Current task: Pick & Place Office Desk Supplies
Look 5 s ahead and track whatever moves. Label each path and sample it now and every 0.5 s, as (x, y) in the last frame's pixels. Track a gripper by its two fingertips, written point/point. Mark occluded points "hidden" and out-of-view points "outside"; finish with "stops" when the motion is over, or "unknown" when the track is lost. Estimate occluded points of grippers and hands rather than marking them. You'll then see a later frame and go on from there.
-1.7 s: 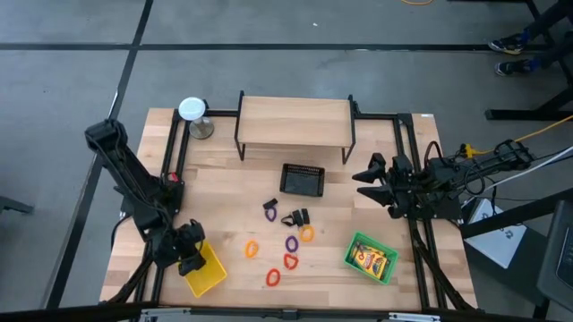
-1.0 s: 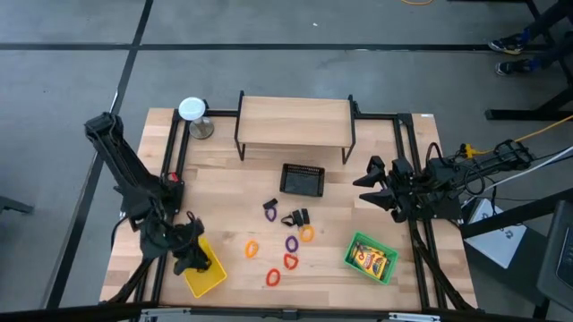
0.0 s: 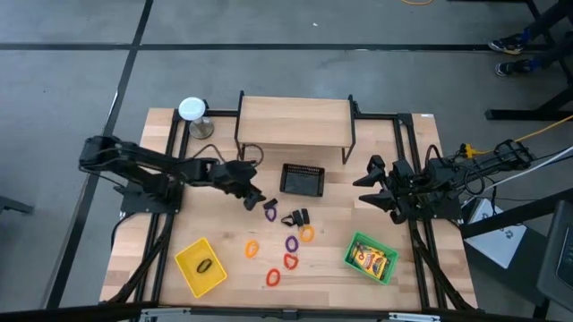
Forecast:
black hair tie: (269, 204) (269, 204) (269, 204) (270, 204) (268, 204) (261, 206) (255, 207) (241, 220) (221, 241) (201, 262) (197, 268)
robot's left gripper: (262, 194)/(266, 199) (273, 200)/(277, 207) (271, 197)/(275, 204) (265, 194)/(270, 201) (268, 199)/(272, 206) (271, 203)/(272, 205) (272, 195)/(272, 195) (223, 242)/(223, 242) (203, 267)/(204, 268) (197, 272)/(199, 276) (216, 264)/(216, 269)

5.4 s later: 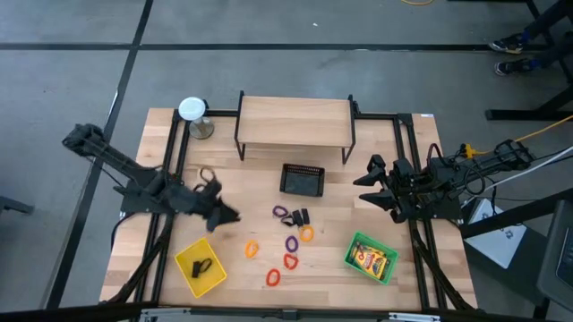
black hair tie: (287, 220) (287, 220) (287, 220) (287, 220) (287, 220) (287, 220) (292, 213) (286, 196) (255, 199) (227, 232) (210, 258)
robot's left gripper: (239, 216)/(240, 221) (273, 197)/(274, 207) (292, 209)/(288, 220) (290, 219)/(288, 226) (290, 218)/(289, 225) (289, 216)/(288, 223) (297, 219)/(297, 219) (294, 199)/(294, 199) (249, 196)/(249, 196) (227, 235)/(227, 235) (209, 268)/(209, 268)
robot's right gripper: (359, 197)/(353, 183) (359, 197)/(353, 183) (360, 199)/(353, 186) (359, 200)/(353, 187) (359, 201)/(353, 188) (359, 201)/(353, 188) (359, 201)/(352, 188) (359, 201)/(352, 188) (374, 203)/(364, 188) (391, 221)/(376, 207) (389, 221)/(375, 207)

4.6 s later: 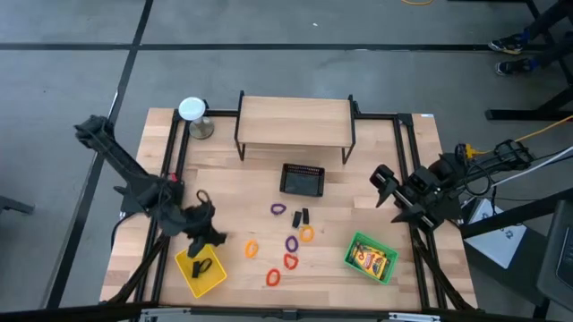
black hair tie: (221, 239) (208, 262) (198, 279) stops
robot's left gripper: (225, 242)/(225, 242) (207, 269)/(207, 270) (204, 274)/(206, 281) (193, 278)/(196, 288) (205, 265)/(207, 275) (248, 204)/(251, 210) (281, 210)/(284, 213) (296, 217)/(300, 222) (290, 213)/(296, 217) (291, 214)/(297, 218) (298, 218)/(303, 221)

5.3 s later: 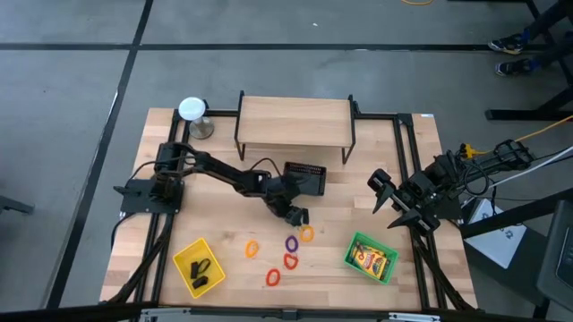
black hair tie: (296, 218) (299, 220) (298, 216) (272, 207) (233, 230) (207, 257) (202, 265) stops
robot's left gripper: (296, 222)/(301, 225) (302, 225)/(304, 226) (308, 223)/(308, 223) (277, 201)/(277, 201) (235, 236)/(235, 236) (205, 268)/(205, 268) (195, 270)/(197, 274) (197, 276)/(200, 283) (224, 254)/(224, 258) (263, 203)/(266, 206) (294, 207)/(301, 210)

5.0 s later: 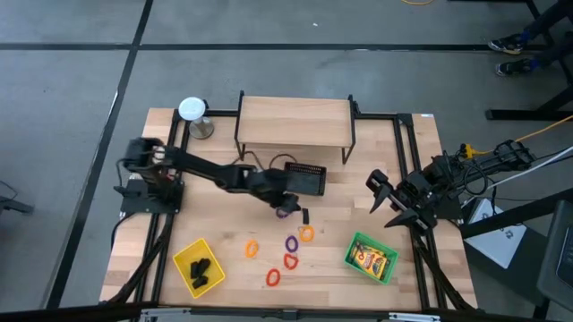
black hair tie: (305, 216) (305, 216) (305, 216) (305, 215) (306, 215) (307, 215) (306, 215) (307, 215) (310, 217) (315, 220) (284, 219)
robot's left gripper: (294, 207)/(301, 210) (300, 214)/(307, 217) (297, 209)/(305, 211) (302, 216)/(310, 217) (300, 213)/(308, 214) (305, 209)/(313, 210) (307, 213)/(314, 215) (307, 214)/(311, 215) (313, 218)/(313, 218) (317, 220)/(317, 220) (293, 187)/(293, 187)

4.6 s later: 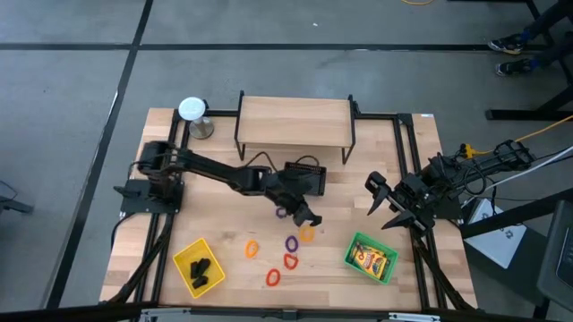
black hair tie: (316, 221) (276, 219) (236, 216) (214, 250) (205, 264) (209, 267) stops
robot's left gripper: (316, 220)/(316, 220) (284, 184)/(284, 184) (237, 213)/(237, 213) (209, 251)/(209, 251) (204, 262)/(204, 262) (202, 262)/(203, 268) (210, 243)/(209, 250) (226, 198)/(225, 204) (251, 196)/(252, 201) (251, 215)/(252, 221) (252, 222)/(252, 229)
robot's right gripper: (381, 228)/(367, 215) (385, 226)/(371, 212) (377, 223)/(364, 209) (374, 222)/(362, 208) (371, 221)/(359, 207) (371, 221)/(359, 207) (383, 206)/(369, 192) (349, 159)/(344, 151) (349, 149)/(345, 142) (332, 152)/(334, 147) (328, 151)/(332, 147)

